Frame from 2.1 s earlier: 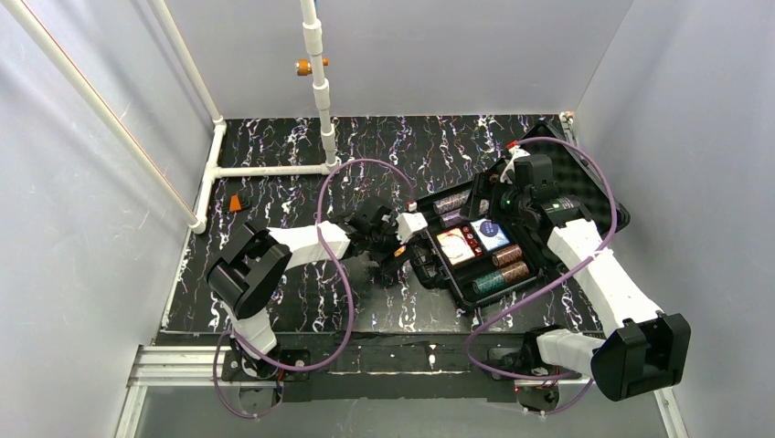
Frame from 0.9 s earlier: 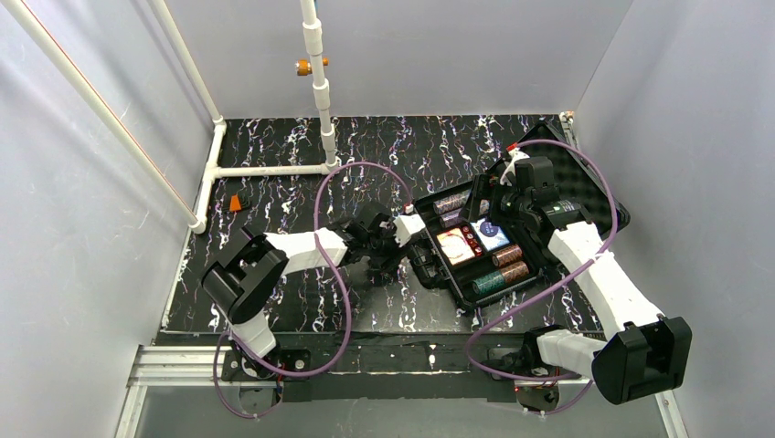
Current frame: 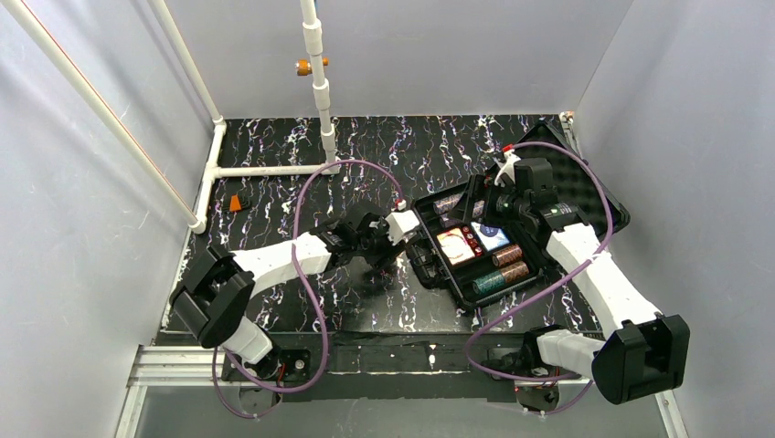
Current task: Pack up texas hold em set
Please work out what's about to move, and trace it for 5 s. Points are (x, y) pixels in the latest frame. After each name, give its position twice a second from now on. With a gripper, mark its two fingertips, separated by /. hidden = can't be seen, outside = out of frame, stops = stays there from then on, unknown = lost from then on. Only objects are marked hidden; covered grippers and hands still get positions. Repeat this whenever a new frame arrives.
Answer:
orange round poker button: hidden hidden (409, 254) hidden (478, 250) hidden (495, 246) stops
left gripper: (391, 261)/(395, 252) (392, 260)/(396, 250) (406, 260)/(409, 250) (443, 257)/(446, 247) (475, 255)/(477, 246) (488, 250)/(490, 240) (495, 249)/(495, 239) (492, 248)/(490, 233) (457, 249)/(434, 208) (387, 233)/(343, 181) (368, 242)/(327, 191)
right gripper: (461, 217)/(484, 224) (457, 220)/(480, 226) (463, 208)/(489, 217) (496, 191)/(516, 212) (512, 188)/(532, 221) (519, 186)/(536, 222) (520, 184)/(538, 222) (518, 181)/(536, 217) (512, 177)/(530, 209) (504, 167)/(522, 189) (493, 154)/(511, 166)

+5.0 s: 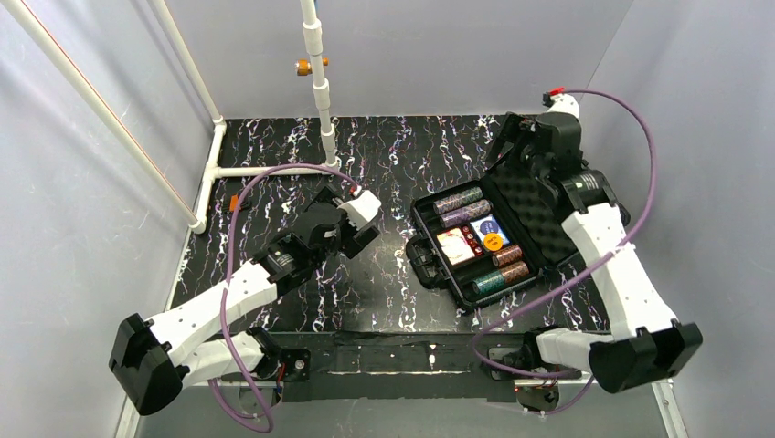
right gripper: (490, 155)/(509, 167) (527, 138)/(544, 151) (547, 136)/(561, 148) (560, 136)/(572, 148) (565, 132)/(577, 145) (569, 128)/(581, 141) (573, 135)/(584, 147) (574, 144)/(585, 155) (575, 148)/(586, 159) (573, 149)/(585, 161) (565, 150)/(578, 162)

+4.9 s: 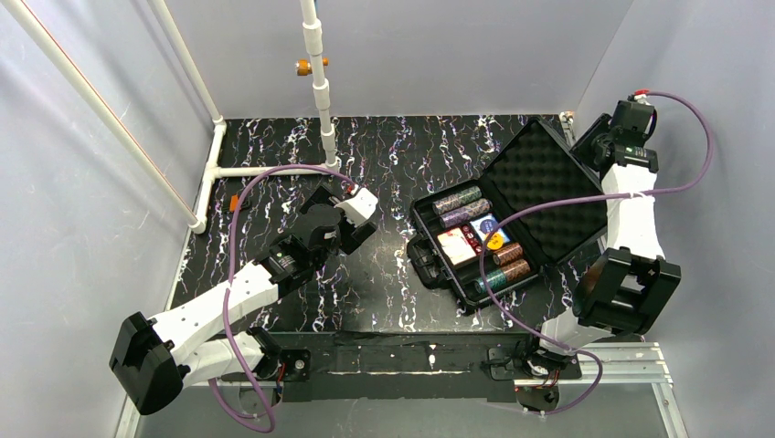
orange round poker button: (494, 241) (481, 243) (475, 243) (475, 243) (473, 244) hidden hidden hidden hidden hidden hidden
black poker set case: (511, 219) (497, 219) (486, 219) (473, 231) (465, 241) (461, 250) stops
left gripper: (366, 240)/(323, 191) (366, 240)/(323, 191) (366, 240)/(323, 191) (366, 240)/(323, 191) (366, 240)/(323, 191) (365, 240)/(322, 191) (363, 239)/(319, 190) (364, 238)/(318, 189) (365, 244)/(321, 196) (362, 271)/(336, 232) (360, 292)/(350, 262)
right gripper: (570, 150)/(582, 162) (552, 149)/(566, 162) (517, 151)/(532, 163) (474, 167)/(492, 176) (439, 186)/(460, 196) (428, 189)/(451, 198) (428, 196)/(451, 203) (440, 217)/(459, 221) (440, 235)/(455, 237) (427, 235)/(443, 239) (416, 235)/(433, 240)

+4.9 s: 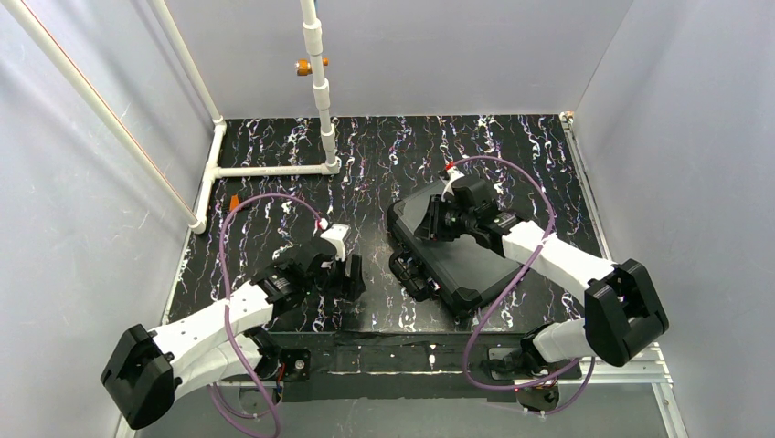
left gripper: (360, 292)/(349, 261) (363, 296)/(356, 268) (369, 304)/(367, 288) (382, 295)/(381, 286) (390, 289)/(390, 283) (395, 287)/(395, 281) (398, 287)/(398, 281) (401, 284)/(401, 278) (406, 279)/(406, 273) (412, 273)/(412, 267) (416, 270)/(416, 264)

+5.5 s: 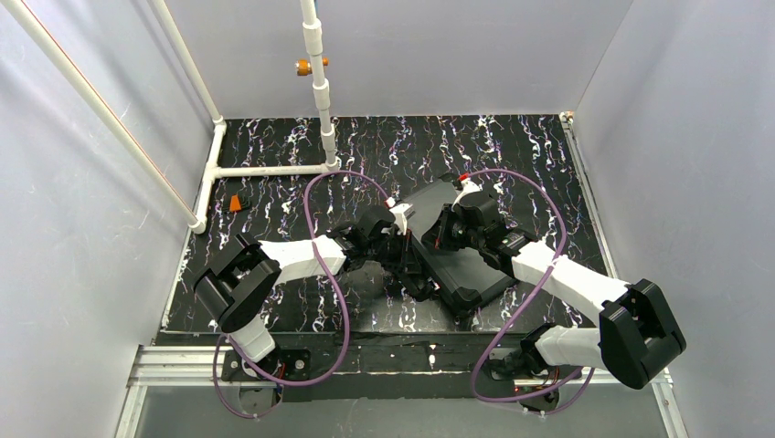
left gripper: (418, 270)/(418, 264) (414, 271)/(414, 265) (413, 271)/(413, 265) (414, 271)/(414, 265) (414, 270)/(415, 264) (414, 269)/(415, 263) (407, 266)/(410, 260) (384, 261)/(385, 248) (351, 255)/(329, 226) (333, 250)/(277, 211) (332, 252)/(273, 213)
right gripper: (424, 241)/(436, 247) (423, 241)/(435, 247) (422, 240)/(434, 246) (420, 239)/(433, 245) (419, 238)/(432, 244) (419, 237)/(431, 242) (422, 235)/(434, 240) (434, 236)/(446, 240) (442, 228)/(459, 235) (437, 212)/(465, 225) (436, 208)/(469, 223)

